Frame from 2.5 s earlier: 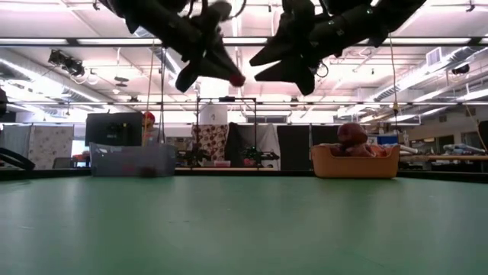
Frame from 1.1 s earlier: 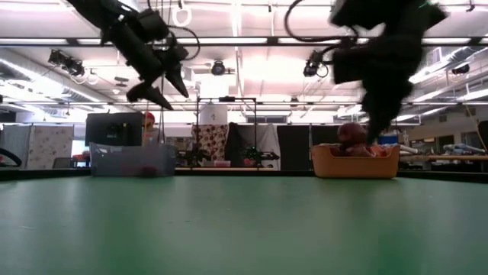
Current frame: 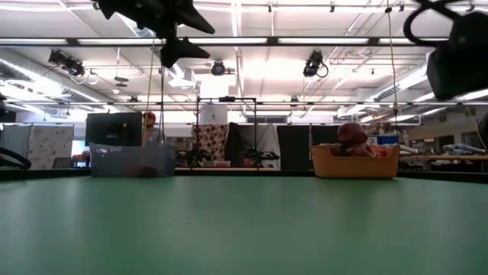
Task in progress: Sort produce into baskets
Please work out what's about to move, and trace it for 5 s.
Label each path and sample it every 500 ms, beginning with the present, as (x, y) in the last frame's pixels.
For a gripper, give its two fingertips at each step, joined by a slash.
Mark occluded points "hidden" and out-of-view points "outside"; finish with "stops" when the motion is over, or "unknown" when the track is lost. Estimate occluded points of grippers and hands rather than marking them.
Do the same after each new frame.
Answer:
small red fruit: hidden (270, 16) (254, 7) hidden hidden hidden (220, 26) (165, 90) (143, 157) (140, 170) (140, 170)
robot's left gripper: (209, 56)/(214, 33) outside (243, 1)/outside (243, 13)/outside outside outside (237, 4)/(237, 2) (171, 91)/(172, 90) (149, 122)/(158, 118) (157, 84)/(167, 74) (135, 2)/outside
robot's right gripper: outside (281, 37)/(282, 39) (242, 6)/(243, 8) outside outside outside outside/(240, 3) (275, 65)/(279, 81) (270, 66)/(273, 85) (269, 65)/(270, 70) outside

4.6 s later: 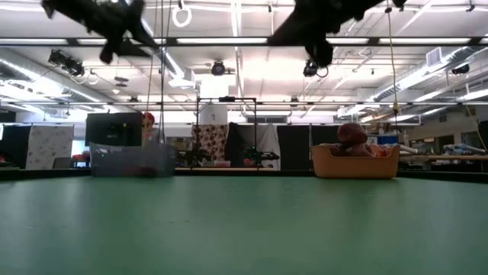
robot's left gripper: (154, 62)/(162, 54) outside (145, 23)/(144, 21) (140, 28)/(139, 28) (134, 48)/(134, 48) (134, 47)/(134, 47) (120, 47)/(120, 47) (113, 48)/(113, 48) (123, 59)/(122, 58) (127, 61)/(126, 60) (127, 61)/(127, 60)
robot's right gripper: (270, 47)/(270, 48) outside outside (367, 37)/(367, 37) (375, 54)/(375, 55) (381, 58)/(380, 59) (382, 53)/(381, 54) (378, 57)/(378, 58) (379, 53)/(379, 54) (378, 75)/(377, 76) (373, 79)/(373, 81)

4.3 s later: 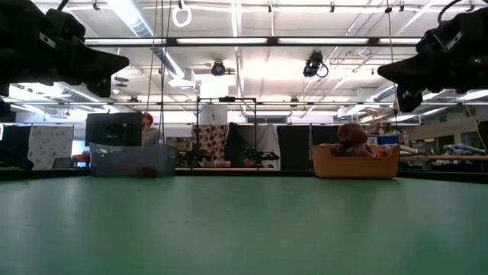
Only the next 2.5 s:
robot's right gripper: (379, 69)/(378, 70) (373, 79)/(373, 81) stops

